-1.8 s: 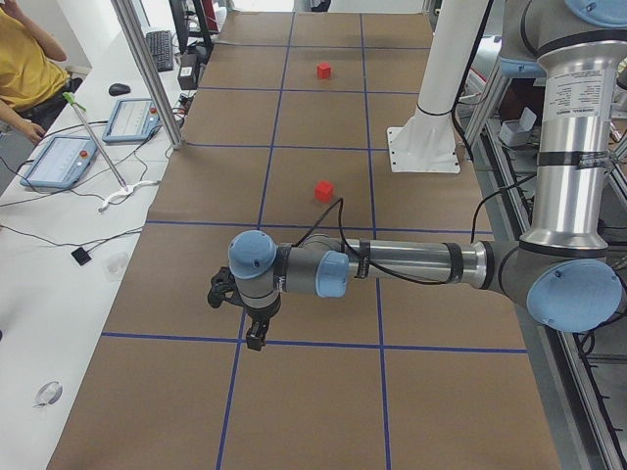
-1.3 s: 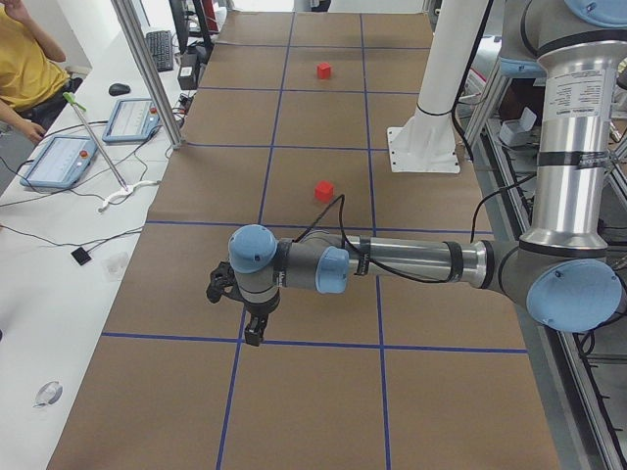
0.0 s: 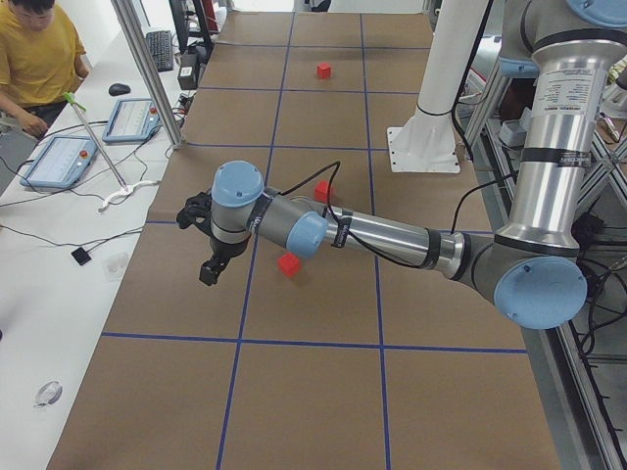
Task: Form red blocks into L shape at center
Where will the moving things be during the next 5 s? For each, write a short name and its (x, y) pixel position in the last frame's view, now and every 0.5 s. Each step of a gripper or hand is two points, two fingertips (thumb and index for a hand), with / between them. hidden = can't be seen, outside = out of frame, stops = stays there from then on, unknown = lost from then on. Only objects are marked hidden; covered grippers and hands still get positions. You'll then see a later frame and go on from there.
red cube: (323, 70) (323, 70) (323, 70) (323, 70) (323, 70) (323, 70) (321, 77) (318, 96) (314, 115) (312, 131) (317, 136)
hand on the left: (46, 125)/(43, 133) (35, 125)/(30, 134) (26, 125)/(21, 134) (24, 125)/(19, 134) (24, 124)/(19, 133) (19, 119)/(14, 128) (17, 116)/(12, 124) (23, 119)/(17, 127) (29, 122)/(23, 130) (33, 124)/(27, 132) (33, 124)/(27, 132)
hand on the right: (82, 75)/(85, 79) (78, 81)/(79, 86) (74, 84)/(73, 91) (70, 86)/(70, 92) (62, 88)/(66, 94) (63, 83)/(70, 88) (67, 80)/(75, 84) (67, 81)/(74, 86) stops
robot's right gripper: (306, 4)/outside (309, 18)/(301, 15) (316, 45)/(308, 39) (322, 62)/(314, 55) (327, 69)/(319, 62) (329, 72)/(321, 65) (326, 73)/(321, 68) (309, 85)/(307, 80) (310, 111)/(310, 105) (317, 138)/(318, 130) (326, 146)/(326, 138)

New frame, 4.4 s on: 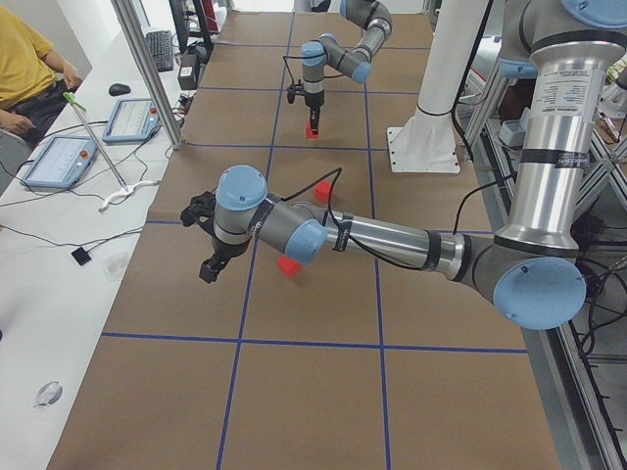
red cube: (312, 130) (316, 135) (320, 139) (324, 143) stops
hand on the left: (33, 124)/(27, 132) (33, 124)/(27, 132) (33, 124)/(27, 132) (33, 124)/(27, 132) (33, 124)/(27, 132) (29, 122)/(23, 129) (19, 116)/(15, 123) (10, 112)/(7, 118) (7, 112)/(5, 118) (14, 116)/(10, 122) (23, 120)/(18, 128)
robot's left gripper: (212, 278)/(237, 252) (213, 279)/(237, 254) (213, 280)/(237, 255) (213, 280)/(237, 255) (213, 281)/(237, 255) (213, 281)/(237, 255) (218, 260)/(242, 237) (240, 240)/(261, 219) (262, 249)/(283, 231) (270, 267)/(290, 249) (277, 269)/(296, 251)
robot's right gripper: (315, 134)/(315, 126) (325, 145)/(325, 137) (328, 147)/(328, 139) (328, 148)/(329, 140) (327, 148)/(328, 139) (324, 146)/(326, 133) (296, 115)/(300, 104) (280, 72)/(280, 63) (280, 42)/(277, 32) (288, 27)/(284, 19) (289, 27)/(285, 18)

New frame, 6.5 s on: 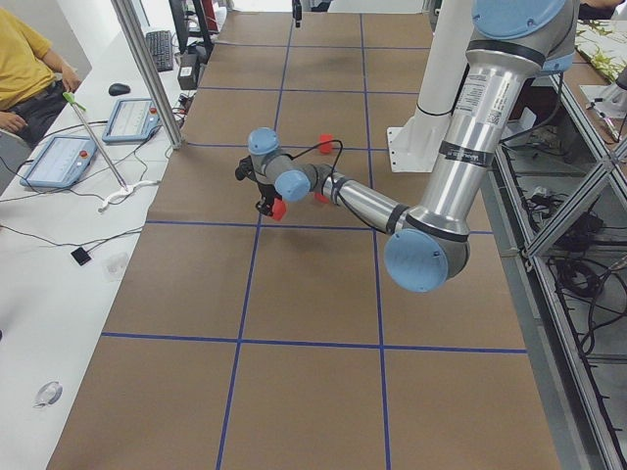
red cube: (276, 209) (286, 185) (296, 161) (306, 138) (311, 138) (313, 141) stops
robot's left gripper: (271, 215)/(280, 204) (288, 156)/(292, 145) (303, 136)/(305, 126) (307, 139)/(307, 130) (310, 142)/(310, 133) (313, 145)/(314, 136) stops

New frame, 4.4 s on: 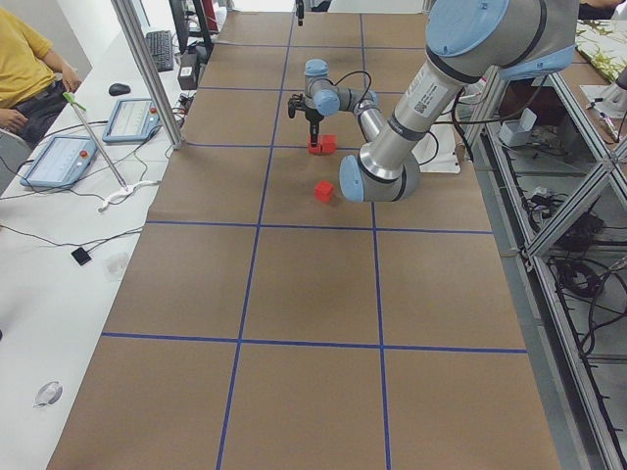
robot's left gripper: (314, 147)/(314, 138) (314, 147)/(315, 138) (314, 147)/(315, 138) (314, 147)/(315, 137) (311, 144)/(313, 129) (304, 155)/(312, 140) (312, 181)/(323, 166) (319, 191)/(330, 174) (319, 196)/(329, 179) (321, 194)/(327, 184) (321, 188)/(327, 178)

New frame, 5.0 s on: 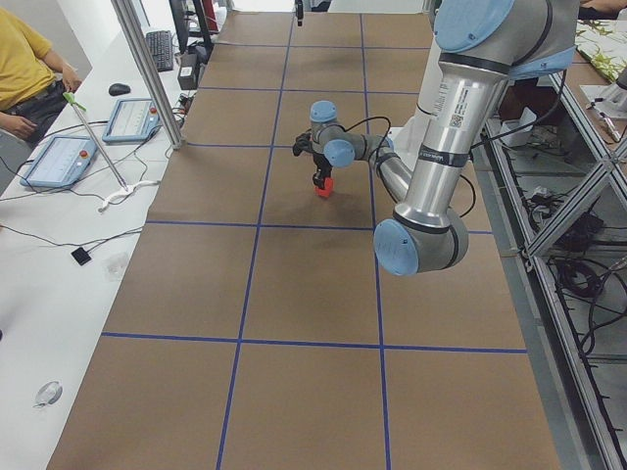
red cube: (323, 187) (321, 175) (318, 164) (314, 159) (310, 157) (310, 155) (312, 153) (314, 151) stops
robot's left gripper: (321, 189)/(327, 179) (315, 172)/(322, 163) (312, 165)/(322, 159) (310, 155)/(322, 149) (304, 156)/(317, 152) (301, 155)/(314, 153) (307, 153)/(320, 153) (309, 148)/(322, 148) stops

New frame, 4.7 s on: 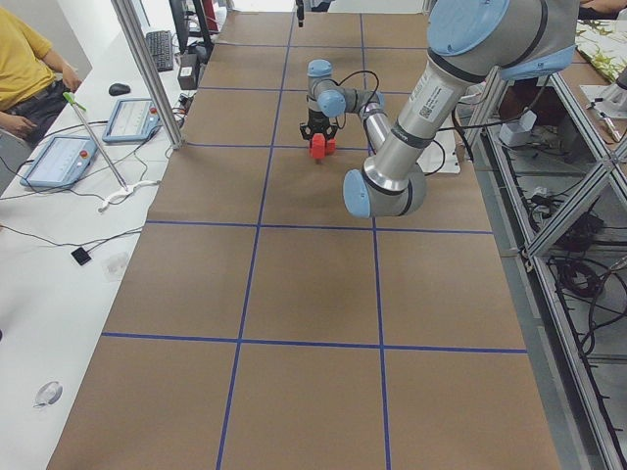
robot's left gripper: (312, 147)/(324, 148) (311, 148)/(324, 148) (311, 148)/(324, 148) (310, 148)/(322, 148) (309, 148)/(321, 148) (309, 148)/(321, 149) (310, 149)/(322, 149) (309, 149)/(322, 149) (305, 147)/(324, 148) (301, 142)/(323, 143) (275, 166)/(299, 165)

